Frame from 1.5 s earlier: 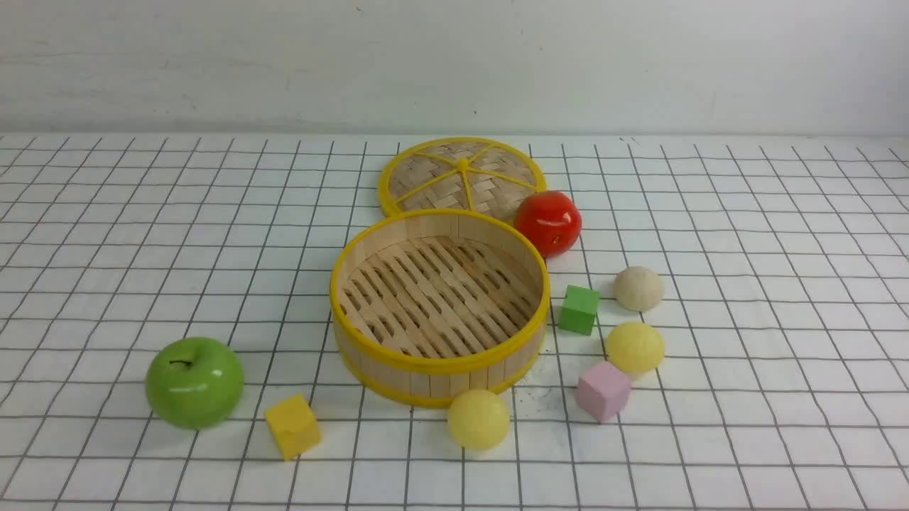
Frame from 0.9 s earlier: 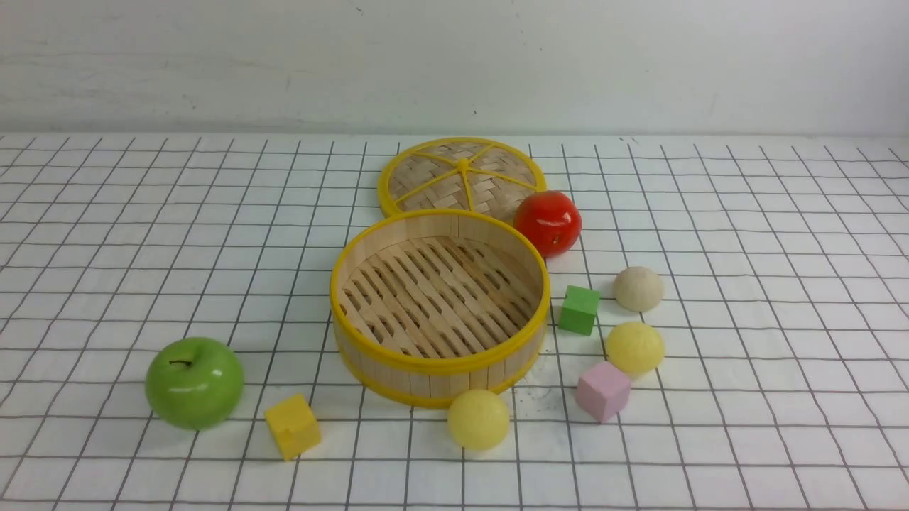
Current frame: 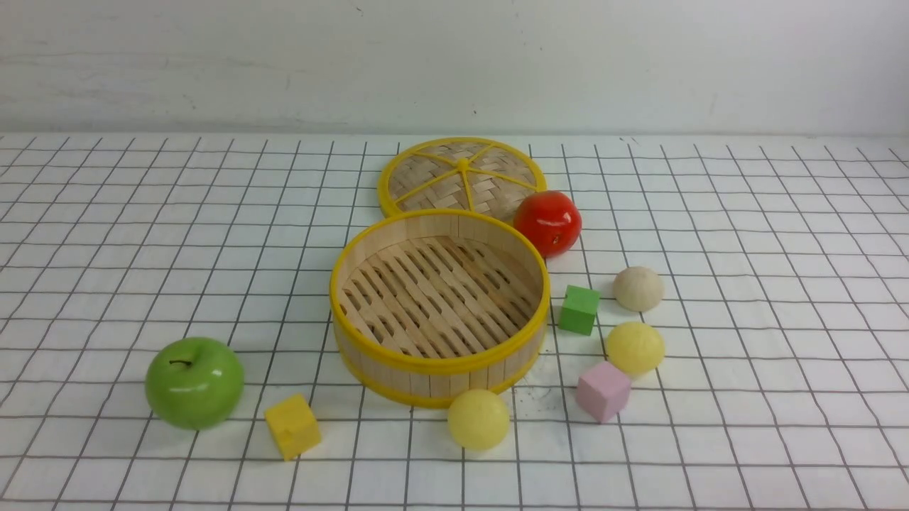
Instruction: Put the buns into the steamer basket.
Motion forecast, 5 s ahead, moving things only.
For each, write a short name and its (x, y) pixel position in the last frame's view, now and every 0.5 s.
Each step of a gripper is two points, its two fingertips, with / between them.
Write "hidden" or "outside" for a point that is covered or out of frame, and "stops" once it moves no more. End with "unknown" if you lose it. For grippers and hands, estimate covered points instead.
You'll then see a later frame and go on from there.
white bun: (638, 288) (638, 288) (638, 288) (638, 288) (638, 288) (638, 288) (638, 288) (638, 288) (639, 290) (640, 288) (602, 277)
robot's right gripper: outside outside outside outside (801, 316)/(834, 317) (648, 257)/(674, 252) (638, 287)/(662, 282) (627, 272)/(652, 271) (629, 279)/(653, 277) (641, 285)/(643, 286) (629, 230)/(631, 230)

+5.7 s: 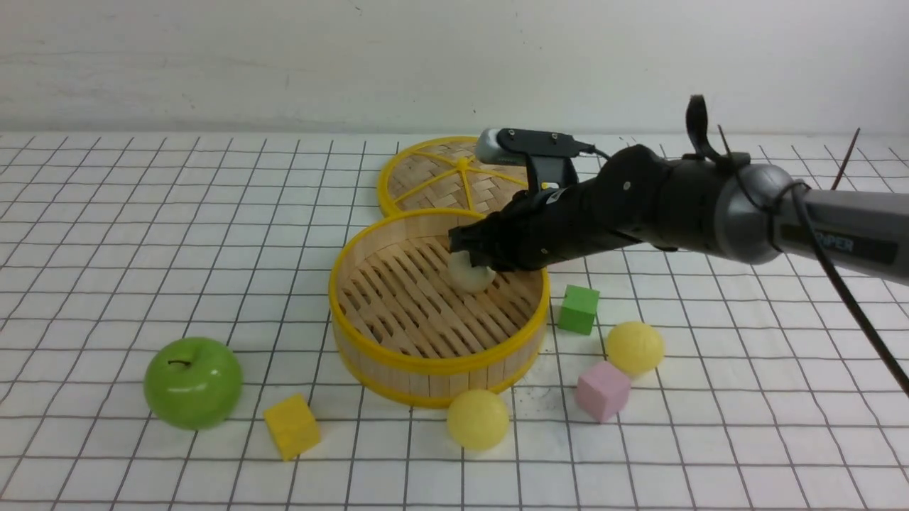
yellow bun: (479, 419) (479, 419) (479, 419) (477, 424) (475, 426) (403, 332) (378, 304) (370, 299) stops
robot's right gripper: (473, 254)/(478, 254) (483, 236)/(518, 233) (471, 400)/(497, 385) (464, 417)/(489, 407) (468, 423)/(477, 420) (416, 350)/(418, 349) (368, 273)/(371, 272) (365, 274)/(408, 262) (615, 239)/(660, 227) (615, 332)/(651, 329) (623, 343)/(633, 342)

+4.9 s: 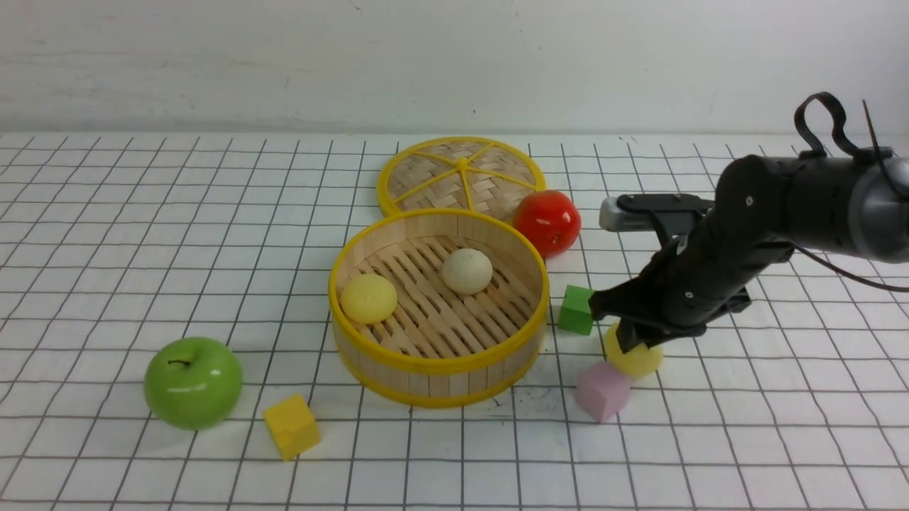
yellow bun: (633, 351) (571, 341) (509, 332) (457, 326) (447, 329) stops
robot's right gripper: (618, 343)/(638, 341) (628, 309)/(630, 308) (467, 295)/(471, 294) (450, 313)/(488, 305) (571, 198)/(615, 199) (739, 231)/(739, 231) outside outside outside outside outside

